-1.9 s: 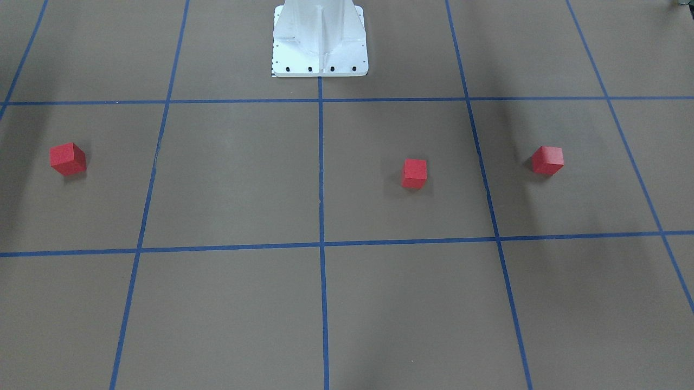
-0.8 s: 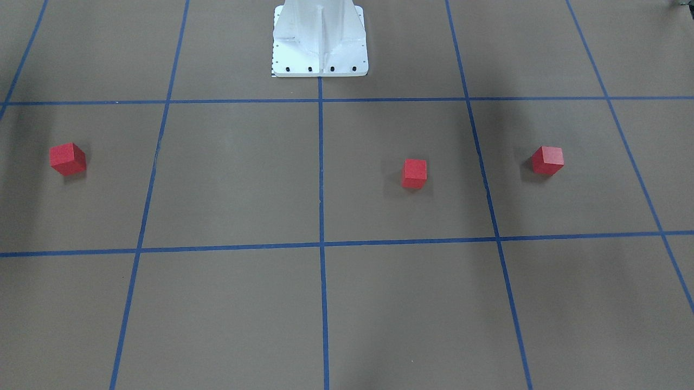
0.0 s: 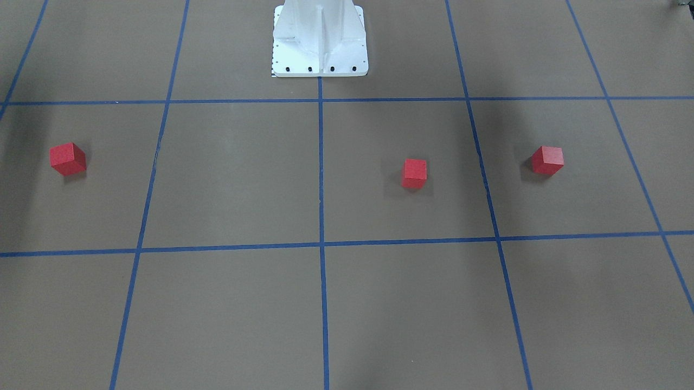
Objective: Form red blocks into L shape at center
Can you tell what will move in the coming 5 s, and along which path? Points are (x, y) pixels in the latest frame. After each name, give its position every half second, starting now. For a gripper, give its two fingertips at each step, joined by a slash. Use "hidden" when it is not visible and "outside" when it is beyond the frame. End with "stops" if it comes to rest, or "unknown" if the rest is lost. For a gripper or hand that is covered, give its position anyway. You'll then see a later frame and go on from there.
red block: (67, 159) (67, 159) (67, 159) (67, 160) (67, 161) (85, 163) (138, 167) (190, 172) (237, 173) (273, 168) (309, 164)
robot's left gripper: outside outside/(666, 160) outside/(664, 157) outside/(663, 151) stops
robot's right gripper: outside (8, 163)/outside (67, 155)/(24, 165) (78, 152)/(37, 161) (77, 153)/(37, 162) (77, 159)/(53, 164) (115, 174)/(92, 182) (200, 178)/(176, 183) (282, 172)/(259, 173) (322, 168)/(300, 168) (332, 164)/(310, 164)

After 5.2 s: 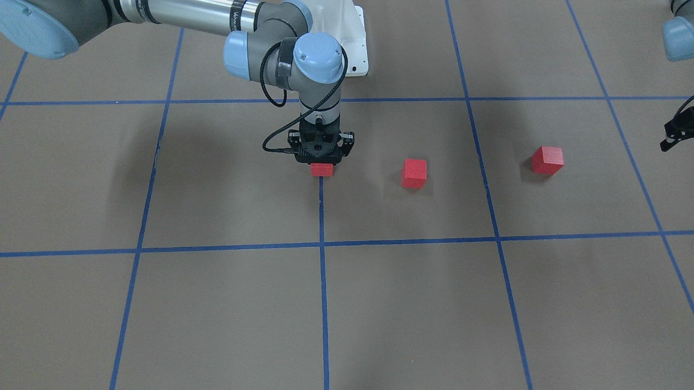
robot's left gripper: outside/(665, 149) outside/(665, 149) outside/(665, 149) outside/(665, 149) outside/(673, 156) outside/(689, 185) outside/(661, 207) (568, 210)/(524, 195) (470, 188)/(432, 180) (439, 178)/(402, 172) (439, 181)/(403, 172)
robot's right gripper: (332, 164)/(311, 163) (332, 164)/(310, 164) (332, 164)/(310, 164) (335, 164)/(307, 163) (326, 169)/(287, 167) (237, 185)/(191, 184) (64, 215)/(6, 223) outside outside stops

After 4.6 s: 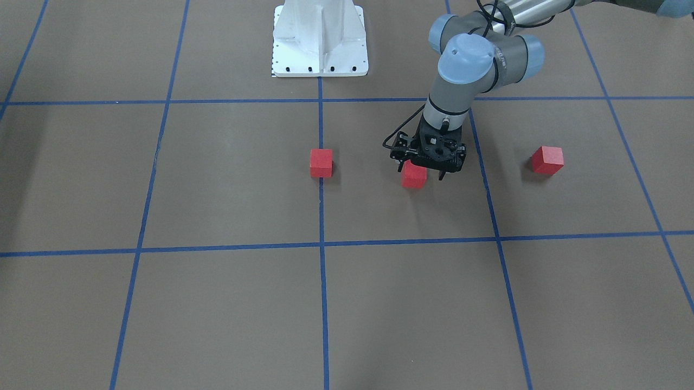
red block: (414, 173) (414, 173) (414, 173) (413, 174) (410, 175) (392, 181) (350, 195) (325, 201) (321, 197) (318, 193) (317, 190)
robot's left gripper: (438, 179)/(401, 171) (437, 180)/(401, 171) (431, 174)/(395, 168) (429, 173)/(394, 167) (420, 173)/(400, 169) (397, 179)/(375, 176) (352, 198)/(329, 197) (332, 195)/(310, 194) (330, 190)/(308, 189) (327, 188)/(305, 187) (327, 185)/(305, 185)

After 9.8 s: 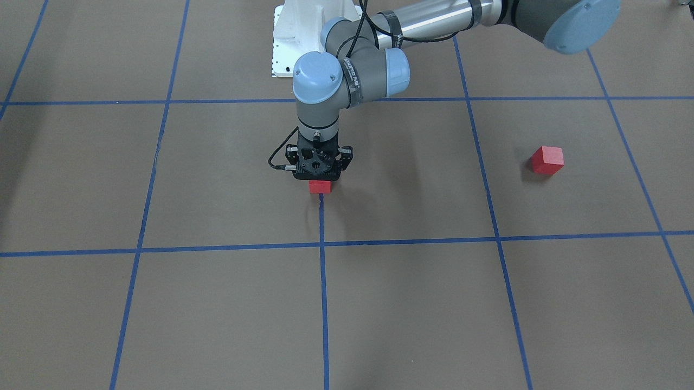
robot's left gripper: (330, 177)/(309, 176) (330, 177)/(309, 176) (334, 177)/(309, 176) (340, 175)/(303, 173) (368, 166)/(331, 159) (475, 167)/(437, 156) (561, 163)/(521, 156) (584, 157)/(547, 152) (582, 165)/(547, 160) (568, 163)/(534, 157) (563, 162)/(529, 156)

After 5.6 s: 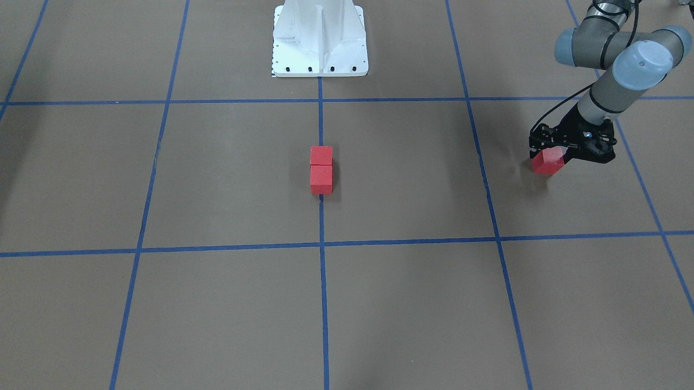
red block: (548, 160) (541, 170) (534, 180) (506, 186) (461, 189) (425, 188) (393, 185) (362, 181) (353, 179) (349, 177) (346, 176)
robot's left gripper: (561, 162)/(533, 157) (558, 165)/(537, 160) (547, 182)/(526, 171) (543, 201)/(524, 185) (489, 206)/(477, 186) (413, 200)/(410, 179) (374, 192)/(373, 172) (355, 191)/(355, 171) (350, 188)/(351, 169) (346, 185)/(347, 165) (344, 184)/(345, 165)

